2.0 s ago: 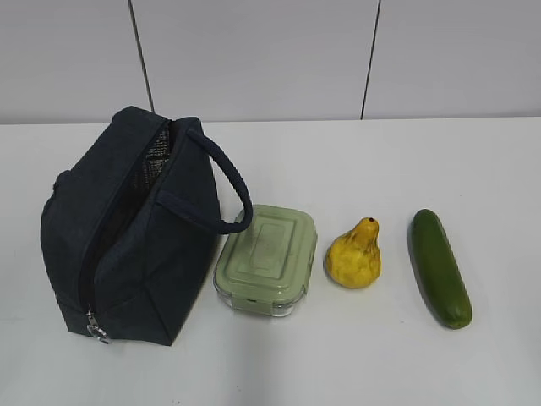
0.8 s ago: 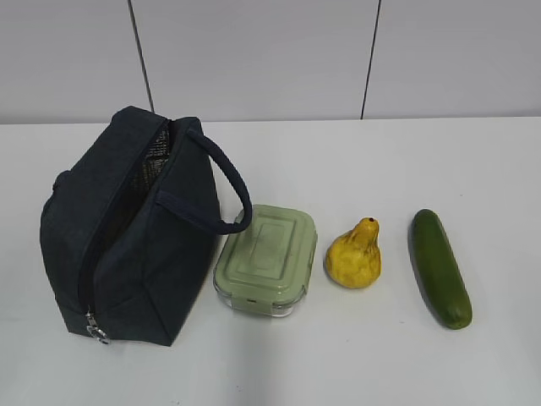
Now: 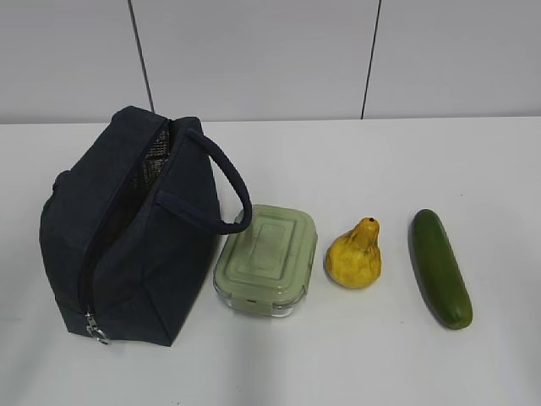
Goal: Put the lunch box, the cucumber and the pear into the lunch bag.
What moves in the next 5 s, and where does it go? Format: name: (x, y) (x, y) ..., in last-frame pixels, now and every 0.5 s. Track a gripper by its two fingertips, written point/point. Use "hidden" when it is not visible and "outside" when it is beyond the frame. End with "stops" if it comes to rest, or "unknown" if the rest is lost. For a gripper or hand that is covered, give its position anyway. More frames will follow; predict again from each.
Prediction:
green cucumber: (440, 268) (440, 268) (440, 268) (440, 268) (440, 268) (442, 270) (443, 272) (440, 251) (431, 202) (334, 131) (214, 104)
robot's left gripper: outside outside/(3, 190) (4, 174)/(35, 175) (4, 165)/(35, 166) (3, 159)/(35, 161) (1, 159)/(33, 161) (0, 158)/(32, 160) (3, 168)/(34, 171) (44, 208)/(72, 212) (66, 218)/(67, 218) (72, 215)/(72, 215)
robot's right gripper: outside outside (508, 207)/outside (435, 211)/(484, 216) (422, 236)/(470, 233) (408, 252)/(454, 251) (407, 272)/(451, 269) (423, 268)/(454, 264) (420, 207)/(452, 205) (303, 144)/(336, 141) (184, 79)/(224, 87)

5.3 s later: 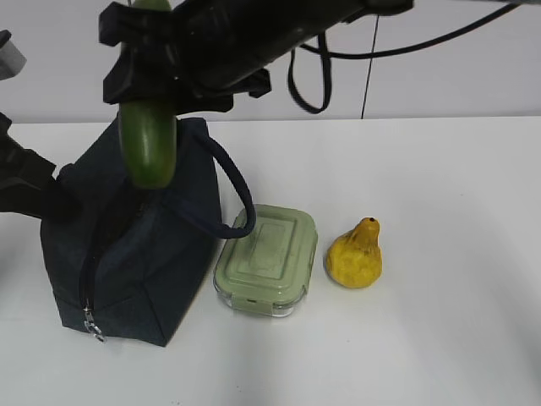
green cucumber: (148, 93) (145, 157) (176, 194) (165, 215) (141, 225) (139, 225) hidden hidden hidden hidden hidden
yellow pear: (354, 256) (354, 256) (354, 256) (354, 256) (354, 256) (354, 256) (354, 256) (353, 256) (359, 227) (267, 124) (163, 136)
robot's right gripper: (114, 93)/(156, 104) (96, 155)/(134, 160) (162, 210)/(196, 204) (154, 208)/(198, 199) (202, 147)/(247, 133) (336, 162)/(378, 151) (347, 199)/(385, 191) (343, 236)/(379, 228) (357, 233)/(370, 229) (291, 98)/(306, 94) (147, 105)/(165, 98)

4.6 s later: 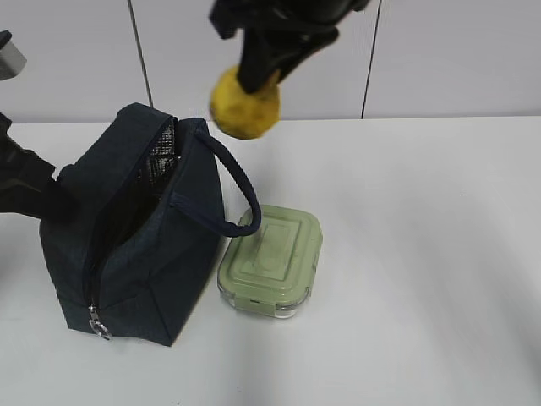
yellow pear: (245, 101) (147, 145) (144, 199) (139, 233) hidden hidden hidden hidden hidden hidden hidden
robot's right gripper: (253, 82)/(269, 77) (146, 126)/(163, 119) (148, 188)/(165, 181) (134, 182)/(174, 164) (236, 121)/(274, 111) (325, 223)/(357, 215) (309, 245)/(335, 258) (318, 246)/(337, 267) (306, 262)/(325, 284) (303, 241)/(321, 263) (302, 242)/(319, 264)

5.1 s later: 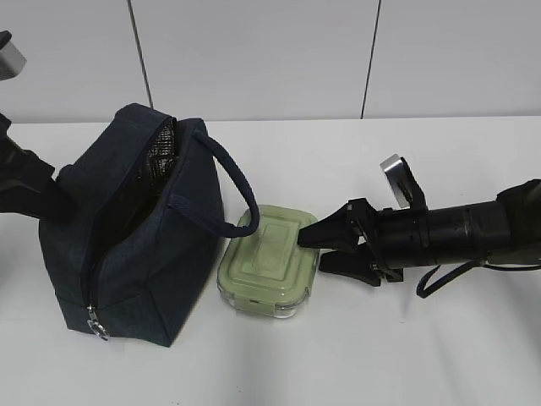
yellow pear: hidden hidden hidden hidden hidden hidden hidden hidden (149, 258) (149, 258) (136, 258)
lunch box with green lid: (270, 261) (270, 260) (269, 260) (259, 259) (250, 257) (292, 198) (210, 131) (128, 64) (169, 153) (195, 196) (194, 207)
navy lunch bag: (134, 227) (134, 227) (134, 227) (131, 227) (130, 227) (130, 227) (130, 227) (130, 227) (140, 226) stops
robot's right gripper: (301, 240)/(319, 262) (299, 240)/(317, 262) (297, 234)/(314, 256) (277, 252)/(295, 273) (273, 255)/(285, 269) (333, 196)/(347, 208) (325, 85)/(339, 101) (162, 45)/(188, 61) (169, 145)/(195, 150) (213, 191)/(239, 191) (186, 163)/(219, 165)

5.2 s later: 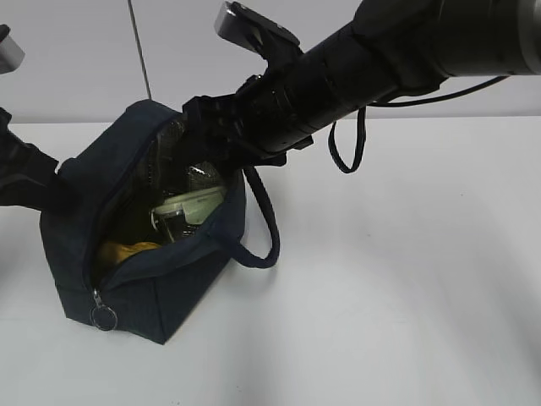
robot's left gripper: (76, 205)/(76, 205) (74, 203)/(78, 204) (34, 154)/(65, 157) outside outside outside stops
robot's right gripper: (178, 157)/(217, 161) (157, 144)/(197, 148) (253, 153)/(278, 144) (324, 116)/(344, 108) (346, 172)/(366, 164) (334, 145)/(354, 138) (278, 242)/(297, 223) (190, 356)/(219, 312) (133, 357)/(162, 313) (110, 344)/(139, 304) (102, 343)/(132, 304)

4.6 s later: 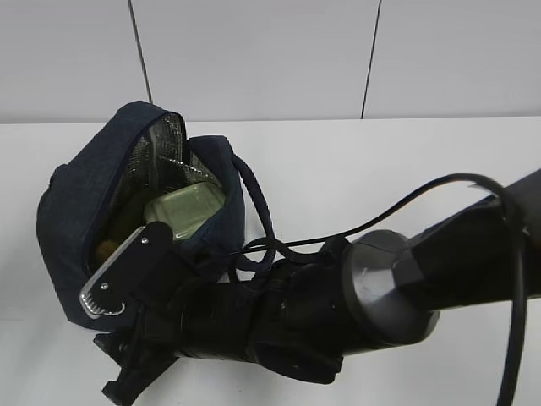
robot's left gripper: outside outside outside outside outside outside outside outside outside/(13, 225) outside/(25, 229) (3, 222)/(29, 231)
robot's right gripper: (107, 341)/(136, 301) (98, 348)/(128, 308) (98, 343)/(125, 307) (99, 339)/(122, 307) (99, 332)/(116, 309) (95, 327)/(110, 308) (117, 322)/(117, 322) (125, 290)/(125, 290) (109, 257)/(109, 257) (102, 251)/(102, 251) (92, 286)/(92, 286)

